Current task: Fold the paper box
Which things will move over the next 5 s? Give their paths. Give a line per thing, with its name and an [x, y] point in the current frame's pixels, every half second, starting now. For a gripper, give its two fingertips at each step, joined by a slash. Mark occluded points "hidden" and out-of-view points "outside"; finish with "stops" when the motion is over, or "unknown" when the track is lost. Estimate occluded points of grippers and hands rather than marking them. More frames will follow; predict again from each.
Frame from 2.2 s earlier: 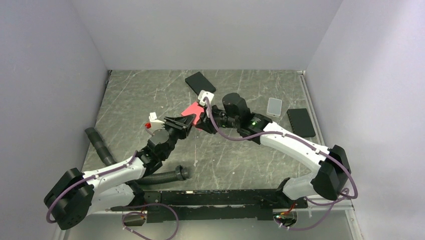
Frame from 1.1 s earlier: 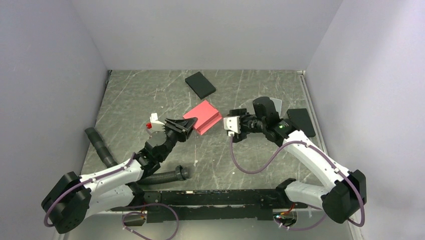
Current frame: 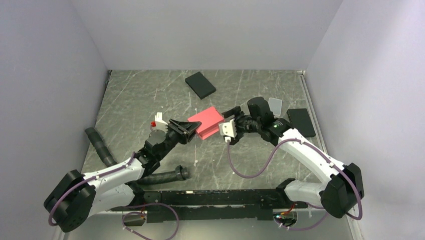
robot's right gripper: [225, 131]/[222, 114] [224, 127]/[222, 116] [225, 128]/[223, 120] [225, 127]/[224, 122] [226, 130]/[223, 119] [230, 130]/[227, 115] [231, 131]/[229, 122] [228, 126]/[227, 123] [228, 124]/[228, 124] stops

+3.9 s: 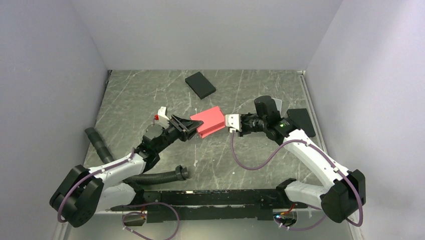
red paper box: [209, 122] [211, 121] [213, 120] [215, 119] [217, 123] [219, 127] [220, 130] [220, 131] [220, 131] stops
robot's left gripper: [202, 125]/[202, 122] [203, 124]/[203, 121] [206, 124]/[207, 121] [209, 125]/[210, 123] [211, 126]/[212, 124] [213, 132]/[214, 130] [214, 134]/[215, 132] [213, 135]/[214, 133] stops
robot's right gripper: [228, 124]/[228, 124] [228, 123]/[228, 123] [230, 125]/[230, 125] [232, 121]/[232, 121] [233, 123]/[234, 115] [232, 133]/[232, 115] [230, 137]/[228, 117] [229, 135]/[228, 123] [229, 138]/[227, 117] [228, 138]/[226, 121] [227, 139]/[225, 121]

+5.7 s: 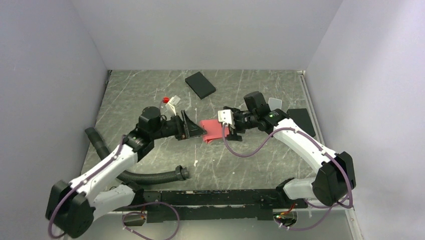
red paper box: [214, 130] [212, 132] [212, 134] [212, 136] [211, 136] [211, 137] [211, 139] [210, 138] stops
robot's left gripper: [200, 133]/[206, 131] [186, 133]/[195, 142] [187, 127]/[195, 148] [194, 131]/[200, 152] [196, 131]/[204, 151] [195, 129]/[204, 149] [197, 132]/[203, 148] [200, 137]/[203, 144] [184, 129]/[197, 145] [177, 134]/[194, 132] [189, 134]/[200, 126]
robot's right gripper: [224, 137]/[222, 120] [222, 142]/[220, 125] [222, 144]/[220, 128] [221, 145]/[219, 129] [221, 145]/[219, 129] stops

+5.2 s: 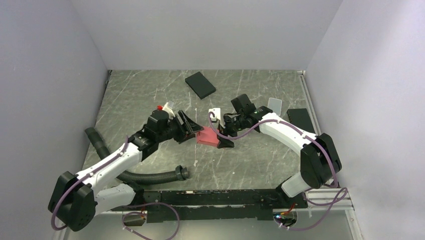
red paper box: [209, 136] [210, 135] [209, 135] [206, 138] [198, 122] hidden [199, 126] [197, 127] stops
robot's left gripper: [195, 134]/[203, 128] [201, 132]/[203, 131] [200, 133]/[201, 132] [197, 134]/[199, 133] [190, 119]/[192, 119] [198, 118]/[200, 121] [203, 120]/[204, 123] [202, 123]/[205, 127] [200, 126]/[204, 132] [198, 127]/[205, 135] [203, 140]/[214, 150]
robot's right gripper: [218, 146]/[218, 131] [218, 144]/[219, 129] [218, 146]/[218, 128] [221, 142]/[222, 123] [231, 130]/[234, 112] [245, 122]/[252, 105] [249, 120]/[256, 104] [248, 122]/[256, 106] [249, 122]/[256, 107] stops

